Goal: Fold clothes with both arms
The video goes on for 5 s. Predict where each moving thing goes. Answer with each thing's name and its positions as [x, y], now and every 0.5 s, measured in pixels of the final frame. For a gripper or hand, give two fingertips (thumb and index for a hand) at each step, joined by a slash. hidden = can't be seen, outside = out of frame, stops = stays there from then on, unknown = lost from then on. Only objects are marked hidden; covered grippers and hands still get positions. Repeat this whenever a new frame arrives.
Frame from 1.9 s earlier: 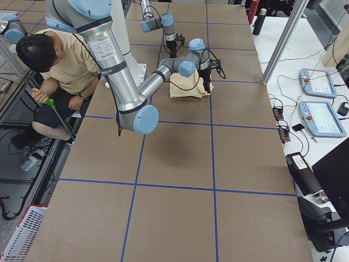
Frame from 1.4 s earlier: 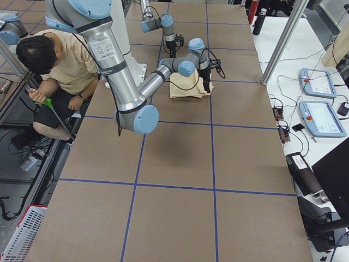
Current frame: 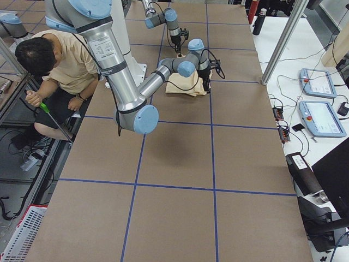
pale yellow shirt: [187, 77] [198, 73] [209, 69] [210, 69] [210, 69] [209, 69] [209, 69] [209, 69] [209, 70] [206, 72] [203, 75]
green-handled reacher stick: [56, 122] [57, 120] [58, 118] [62, 116] [66, 113] stops
hand on the left: [39, 98]/[40, 104] [42, 97]/[42, 102] [44, 95]/[45, 101] [49, 91]/[50, 97] [56, 87]/[56, 92] [58, 85]/[58, 91] stops
robot's left gripper: [180, 57]/[180, 58] [202, 52]/[202, 53] [224, 54]/[224, 55] [234, 48]/[233, 52] [230, 38]/[226, 46] [228, 38]/[225, 45] stops
robot's right gripper: [209, 83]/[209, 93] [208, 82]/[208, 92] [208, 82]/[207, 92] [207, 79]/[206, 89] [202, 71]/[200, 81] [199, 74]/[197, 81] [196, 79]/[195, 84] [195, 81]/[195, 82] [195, 81]/[195, 81] [189, 86]/[189, 86] [181, 86]/[181, 86]

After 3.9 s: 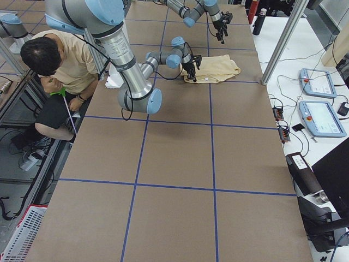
pale yellow shirt: [209, 69] [206, 72] [203, 74] [200, 77] stops
robot's right gripper: [195, 81]/[195, 82] [191, 85]/[191, 86] [181, 86]/[181, 86] [184, 82]/[183, 87] [194, 74]/[193, 82] [201, 73]/[200, 79] [201, 76]/[200, 81] stops

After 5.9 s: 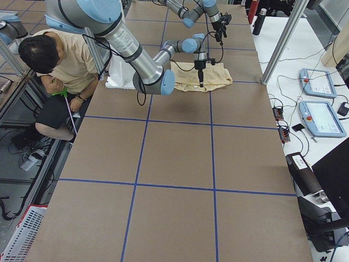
hand on the left: [60, 83]/[61, 89] [60, 84]/[61, 89] [61, 84]/[61, 90] [61, 85]/[62, 90] [61, 85]/[61, 90] [61, 85]/[61, 90] [59, 83]/[58, 88] [55, 80]/[53, 85] stops
hand on the right: [70, 106]/[73, 110] [71, 106]/[73, 110] [71, 106]/[73, 111] [70, 105]/[72, 109] [65, 100]/[65, 104] [61, 95]/[59, 99] [57, 92]/[55, 96] stops
robot's left gripper: [226, 39]/[222, 46] [225, 39]/[222, 46] [225, 39]/[222, 46] [225, 39]/[222, 46] [225, 39]/[221, 46] [225, 39]/[221, 46] [225, 40]/[221, 47] [218, 42]/[215, 49] [194, 53]/[192, 58] [181, 57]/[179, 62] [176, 61]/[175, 64]
robot's right gripper: [201, 85]/[201, 88] [200, 93]/[201, 96] [202, 82]/[203, 87] [210, 75]/[210, 82] [212, 81]/[213, 87] [216, 87]/[217, 93] [222, 90]/[224, 95] [212, 82]/[214, 89] [193, 79]/[193, 87] [186, 78]/[185, 86] [185, 79]/[184, 88]

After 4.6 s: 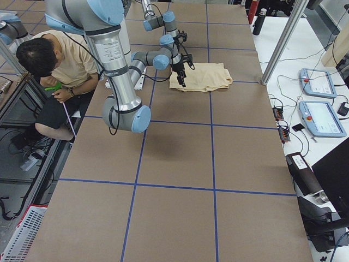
robot's left gripper: [179, 58]/[177, 63] [175, 61]/[174, 64] [174, 62]/[173, 65] [173, 63]/[171, 66] stops
robot's right gripper: [185, 78]/[185, 87] [185, 79]/[184, 88] [184, 79]/[184, 88] [184, 79]/[184, 88] [184, 79]/[184, 88] [184, 79]/[184, 88] [184, 79]/[183, 88] [183, 79]/[183, 88] [181, 79]/[181, 88] [181, 82]/[179, 90] [181, 85]/[179, 92]

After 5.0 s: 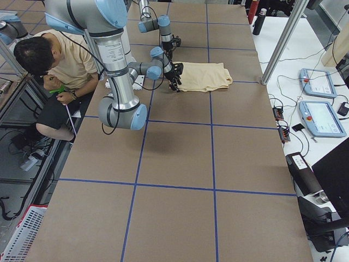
pale yellow shirt: [200, 77] [200, 77] [200, 77] [200, 77] [197, 77] [191, 76] [185, 75] [188, 76] [191, 76] [194, 77] [196, 79]
robot's left gripper: [171, 66]/[171, 66] [171, 66]/[171, 66] [171, 65]/[171, 66] [171, 65]/[171, 66] [171, 66]/[171, 66] [170, 61]/[170, 61] [161, 52]/[161, 52] [166, 57]/[166, 57] [182, 53]/[182, 53] [195, 54]/[194, 54] [201, 60]/[201, 60]
robot's right gripper: [181, 85]/[179, 92] [181, 86]/[180, 90] [182, 87]/[181, 90] [182, 88]/[181, 90] [182, 89]/[182, 89] [177, 80]/[177, 80] [165, 74]/[165, 74] [173, 78]/[173, 78] [184, 80]/[184, 80] [192, 80]/[192, 80] [198, 83]/[198, 83]

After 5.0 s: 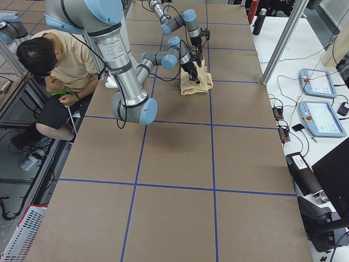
robot's left gripper: [202, 60]/[202, 60] [206, 58]/[205, 62] [209, 52]/[206, 58] [209, 51]/[206, 57] [209, 51]/[206, 57] [209, 51]/[206, 57] [208, 49]/[205, 55] [203, 39]/[200, 45] [203, 18]/[198, 24] outside/[201, 3] outside
robot's right gripper: [199, 83]/[199, 83] [204, 82]/[203, 87] [200, 72]/[199, 81] [194, 78]/[195, 84] [197, 82]/[198, 84] [208, 87]/[208, 87] [218, 87]/[218, 88] [219, 86]/[220, 92] [210, 98]/[215, 109] [192, 140]/[195, 156] [172, 172]/[172, 191]

